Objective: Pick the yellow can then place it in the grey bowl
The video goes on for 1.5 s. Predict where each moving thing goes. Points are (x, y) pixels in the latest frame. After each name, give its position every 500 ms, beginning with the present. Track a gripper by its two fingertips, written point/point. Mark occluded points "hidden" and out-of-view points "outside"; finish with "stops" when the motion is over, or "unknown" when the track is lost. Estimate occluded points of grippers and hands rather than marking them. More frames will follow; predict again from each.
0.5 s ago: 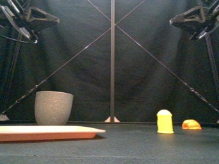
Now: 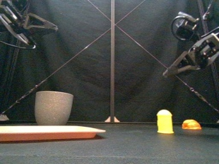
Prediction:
robot's right gripper: (166, 72)/(166, 72) (158, 73)/(155, 83) (161, 100)/(157, 106) (165, 116)/(160, 119)

